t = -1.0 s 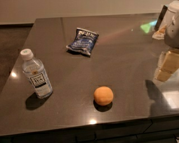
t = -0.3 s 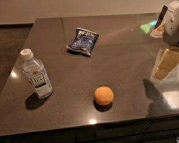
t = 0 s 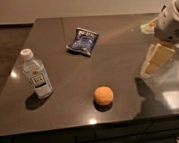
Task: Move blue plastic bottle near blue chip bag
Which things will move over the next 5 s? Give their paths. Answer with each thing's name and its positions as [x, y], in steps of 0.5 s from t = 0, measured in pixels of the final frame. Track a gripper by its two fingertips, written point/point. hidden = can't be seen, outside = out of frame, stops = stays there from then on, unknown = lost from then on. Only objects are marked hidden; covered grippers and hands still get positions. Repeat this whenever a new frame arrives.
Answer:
clear plastic tea bottle: [38, 76] [38, 76] [38, 76] [38, 76] [38, 76] [38, 76] [38, 76] [38, 76] [38, 75] [41, 72] [48, 65]
robot gripper: [144, 75]/[142, 30] [122, 71]/[121, 27] [97, 71]/[97, 26] [76, 77]/[81, 33] [54, 82]/[65, 40] [34, 87]/[51, 46] [22, 90]/[44, 49] [15, 89]/[37, 51] [15, 86]/[31, 53] [21, 75]/[30, 60] [29, 65]/[38, 52]

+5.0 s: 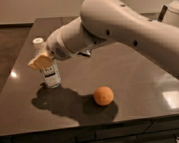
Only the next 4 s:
clear plastic tea bottle: [48, 65] [61, 53] [75, 46] [85, 44] [92, 42] [95, 41] [96, 42] [97, 43] [97, 44]
robot gripper: [29, 65]/[38, 52] [46, 51]/[54, 40] [62, 42]/[69, 34] [74, 39]/[80, 32] [81, 37]/[87, 30] [84, 38]/[91, 29] [83, 42]/[94, 29] [82, 47]/[97, 28] [82, 48]/[98, 28]

